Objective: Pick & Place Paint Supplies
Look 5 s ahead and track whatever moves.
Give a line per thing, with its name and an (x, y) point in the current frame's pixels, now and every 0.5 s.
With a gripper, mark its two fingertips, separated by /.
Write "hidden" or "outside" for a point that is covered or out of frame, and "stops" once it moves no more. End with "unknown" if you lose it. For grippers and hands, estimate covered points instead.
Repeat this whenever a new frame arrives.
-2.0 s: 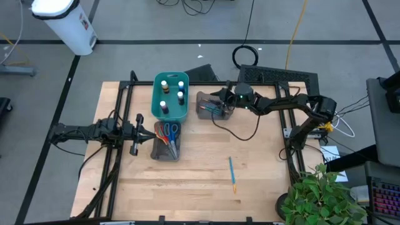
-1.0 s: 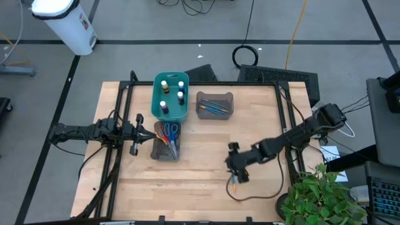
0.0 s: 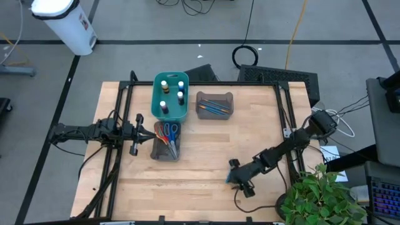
blue paintbrush: (230, 174) (229, 163) hidden hidden hidden hidden (229, 162) stops
robot's right gripper: (231, 186)/(228, 180) (214, 167)/(213, 161) (201, 163)/(200, 157) (200, 162)/(200, 157) (202, 161)/(202, 157) (200, 159)/(200, 152) (200, 162)/(200, 156) (202, 162)/(202, 157) (201, 161)/(201, 156) (201, 160)/(201, 157) (201, 158)/(201, 158)

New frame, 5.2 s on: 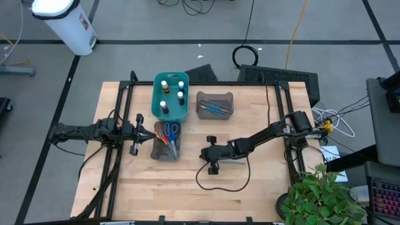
robot's right gripper: (200, 157)/(200, 157) (197, 148)/(197, 148) (202, 121)/(202, 121) (206, 96)/(206, 96) (209, 87)/(209, 87) (207, 91)/(207, 91) (207, 94)/(207, 94) (208, 95)/(208, 95) stops

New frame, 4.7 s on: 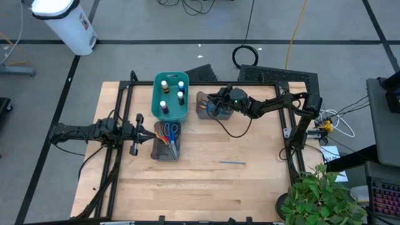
blue paintbrush: (229, 162) (229, 162) (229, 162) hidden (229, 162) (229, 162) (229, 162) hidden hidden (212, 104) (216, 99)
robot's right gripper: (207, 96)/(208, 94) (202, 103)/(204, 99) (202, 150)/(202, 143) (212, 165)/(212, 159) (213, 162)/(213, 158) (214, 159)/(214, 158) (212, 159)/(212, 159) (206, 155)/(206, 155) (203, 137)/(203, 137) (201, 113)/(201, 113) (208, 89)/(208, 89)

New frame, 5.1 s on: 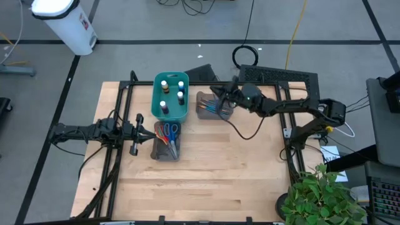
blue paintbrush: (217, 96) (219, 100) (218, 103) stops
robot's right gripper: (210, 86)/(210, 86) (215, 91)/(215, 91) (215, 95)/(215, 95) (216, 95)/(216, 95) (215, 97)/(216, 95) (213, 99)/(216, 94) (228, 102)/(230, 96) (240, 109)/(241, 103) (245, 104)/(248, 99) (252, 100)/(256, 96) (255, 103)/(257, 98)

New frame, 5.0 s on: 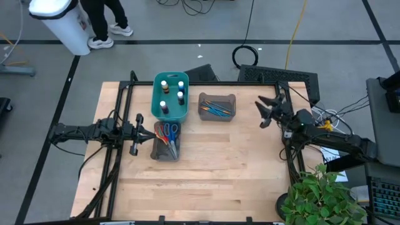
robot's right gripper: (255, 101)/(258, 97) (253, 107)/(255, 102) (250, 122)/(249, 116) (252, 135)/(250, 129) (255, 135)/(252, 129) (253, 133)/(251, 127) (249, 130)/(249, 125) (249, 131)/(248, 126) (251, 130)/(251, 124) (254, 130)/(254, 124) (253, 124)/(253, 118)

